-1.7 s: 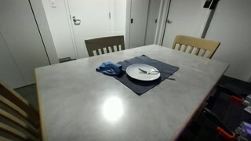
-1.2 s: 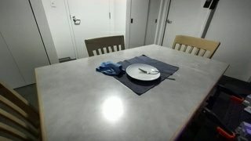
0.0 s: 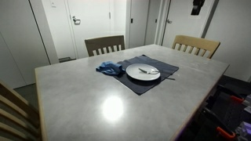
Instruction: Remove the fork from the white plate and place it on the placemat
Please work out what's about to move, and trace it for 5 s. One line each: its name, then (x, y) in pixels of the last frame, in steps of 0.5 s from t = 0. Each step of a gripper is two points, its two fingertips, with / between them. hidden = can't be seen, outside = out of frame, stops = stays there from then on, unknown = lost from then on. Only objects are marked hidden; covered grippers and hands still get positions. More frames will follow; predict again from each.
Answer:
gripper: (196, 15)/(194, 15) (187, 15)/(185, 15) (188, 15)/(187, 16) (183, 27)/(182, 29) (173, 39)/(173, 43) (167, 41)/(166, 45) (165, 41)/(165, 45) (160, 47)/(161, 52) (156, 53)/(157, 58) (154, 59)/(155, 64) (154, 59)/(155, 64)

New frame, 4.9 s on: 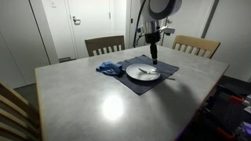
gripper: (154, 59)/(155, 64) (154, 59)/(155, 65) (154, 62)/(155, 68) (153, 65)/(155, 70) (152, 66)/(153, 71) (151, 69)/(152, 74) (151, 70)/(153, 75) (151, 71)/(153, 75) stops

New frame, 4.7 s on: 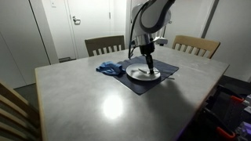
silver fork: (155, 74) (155, 74) (155, 74) (157, 72) (158, 70) (159, 67) (159, 63) (159, 61) (159, 63) (160, 66) (162, 67)
gripper: (152, 73)/(152, 73) (152, 73)/(152, 73) (152, 73)/(152, 73) (154, 72)/(154, 73) (156, 70)/(156, 71) (155, 68)/(155, 69) (158, 64)/(157, 65) (157, 60)/(157, 60) (156, 63)/(156, 63) (158, 66)/(157, 66) (160, 66)/(159, 66)

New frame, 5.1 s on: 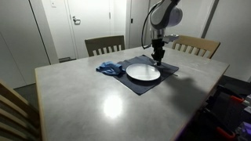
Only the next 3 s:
silver fork: (162, 67) (160, 66) (158, 65) (156, 65) stops
gripper: (159, 65)/(159, 66) (158, 66)/(157, 66) (156, 65)/(155, 65) (154, 65)/(153, 66) (153, 66)/(152, 67) (154, 66)/(150, 67) (160, 63)/(153, 67)

